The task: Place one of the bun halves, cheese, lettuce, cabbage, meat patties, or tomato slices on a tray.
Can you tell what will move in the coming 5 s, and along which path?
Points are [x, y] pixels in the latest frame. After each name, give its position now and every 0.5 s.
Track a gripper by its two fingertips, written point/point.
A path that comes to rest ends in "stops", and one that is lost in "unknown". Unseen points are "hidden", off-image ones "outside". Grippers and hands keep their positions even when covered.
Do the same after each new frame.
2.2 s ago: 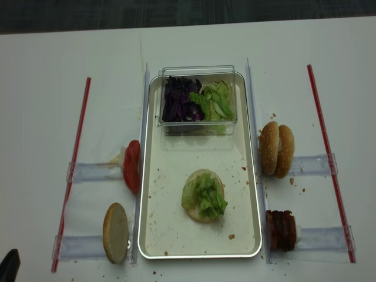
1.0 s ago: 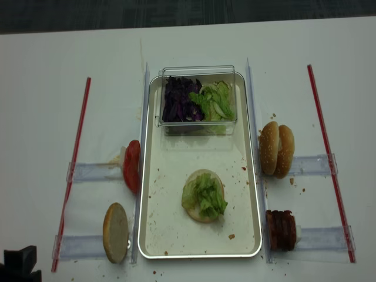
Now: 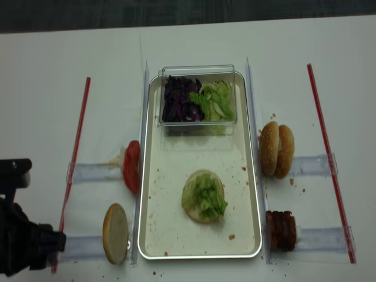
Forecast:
black robot gripper: [9, 274]/[40, 268] [27, 212]/[57, 208] [41, 163]/[71, 161] [51, 159]/[81, 159] [94, 158]/[123, 164] [118, 161]/[147, 169] [121, 165]/[150, 173] [126, 166]/[154, 173] [127, 169]/[153, 175] [130, 168]/[143, 172] [132, 168]/[136, 169]

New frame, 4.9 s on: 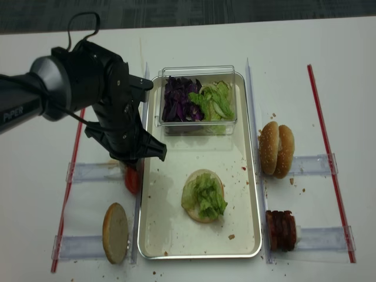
red tomato slices: [133, 166] [132, 155] [163, 160] [217, 179] [206, 179] [207, 185] [203, 190] [200, 192] stops
black robot gripper: [133, 169]/[137, 170] [130, 157]/[135, 158] [161, 161]/[165, 163] [213, 180]/[218, 183] [203, 180]/[207, 183] [204, 186]/[209, 189] [199, 189]/[203, 192] [197, 191]/[201, 194] [180, 194]/[198, 197] [181, 174]/[200, 179] [165, 152]/[186, 159]

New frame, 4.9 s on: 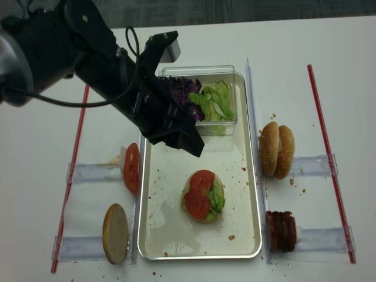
black robot gripper: [179, 149]/[199, 157] [126, 157]/[150, 164] [93, 147]/[119, 155] [51, 147]/[79, 147] [34, 184]/[63, 181] [18, 247]/[50, 243] [7, 271]/[35, 261] [6, 258]/[22, 246] [12, 249]/[16, 249] stops

